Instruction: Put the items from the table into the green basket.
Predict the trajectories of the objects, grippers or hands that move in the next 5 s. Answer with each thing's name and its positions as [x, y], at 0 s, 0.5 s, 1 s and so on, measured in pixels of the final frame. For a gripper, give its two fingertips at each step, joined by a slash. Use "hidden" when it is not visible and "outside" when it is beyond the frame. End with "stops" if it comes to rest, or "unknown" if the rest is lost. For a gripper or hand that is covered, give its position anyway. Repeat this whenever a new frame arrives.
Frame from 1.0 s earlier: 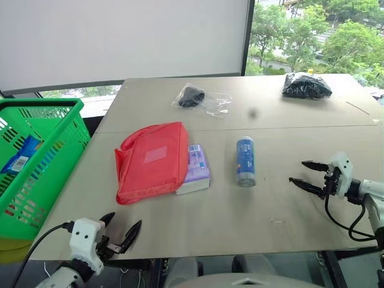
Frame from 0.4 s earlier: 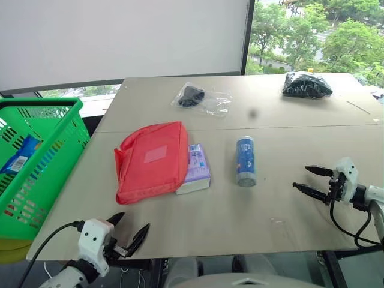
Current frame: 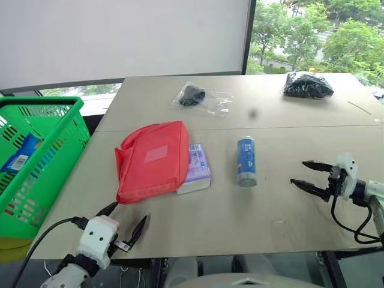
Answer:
red fabric pouch: [153, 161] [154, 160] [156, 160] [157, 131] [158, 96] [163, 109] [166, 117] stops
purple tissue pack: [191, 169] [191, 169] [191, 169] [194, 169] [194, 169] [194, 169] [185, 161] [141, 125] [96, 89] [24, 108] [10, 164]
left gripper: [118, 202]/[148, 215] [132, 176]/[153, 194] [142, 172]/[146, 185] [137, 136]/[141, 145] [133, 90]/[137, 97] [128, 124]/[143, 128] [137, 138]/[157, 144] [110, 114]/[130, 131] [83, 90]/[104, 118] [19, 96]/[39, 130] [60, 115]/[74, 147]
right gripper: [302, 163]/[290, 180] [286, 145]/[284, 173] [282, 145]/[283, 176] [280, 127]/[273, 155] [278, 107]/[263, 131] [279, 116]/[264, 138] [277, 121]/[263, 144] [265, 118]/[255, 143] [254, 115]/[247, 142] [241, 106]/[235, 134] [247, 117]/[237, 142]

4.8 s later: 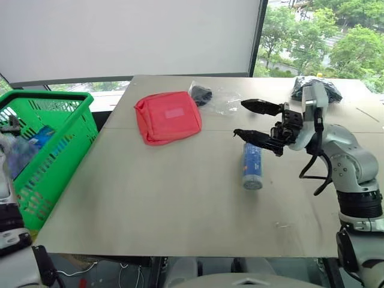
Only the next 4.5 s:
red fabric pouch: [168, 118] [157, 119] [160, 121] [160, 121] [160, 121] [160, 121] [160, 121] [163, 119] [168, 118] [171, 118]
purple tissue pack: [17, 156] [0, 175] [1, 179] [1, 179] [1, 179] [1, 179] [1, 179] [4, 175] [10, 171] hidden
blue and green cylindrical can: [252, 164] [244, 162] [239, 163] [233, 162] [219, 151] [204, 140] [184, 122] hidden [19, 135] [41, 138]
left gripper: [12, 115]/[21, 156] [133, 114]/[154, 134] [163, 144]/[174, 172] [166, 158]/[175, 189] [172, 145]/[182, 166] [178, 132]/[189, 144] [175, 114]/[187, 117] [72, 99]/[83, 105] [20, 102]/[30, 119] [58, 103]/[64, 125]
right gripper: [241, 103]/[234, 131] [257, 139]/[241, 158] [243, 157]/[229, 168] [240, 159]/[229, 169] [228, 147]/[216, 164] [216, 136]/[203, 159] [204, 127]/[191, 155] [197, 113]/[188, 142] [195, 103]/[186, 133] [197, 109]/[188, 139]

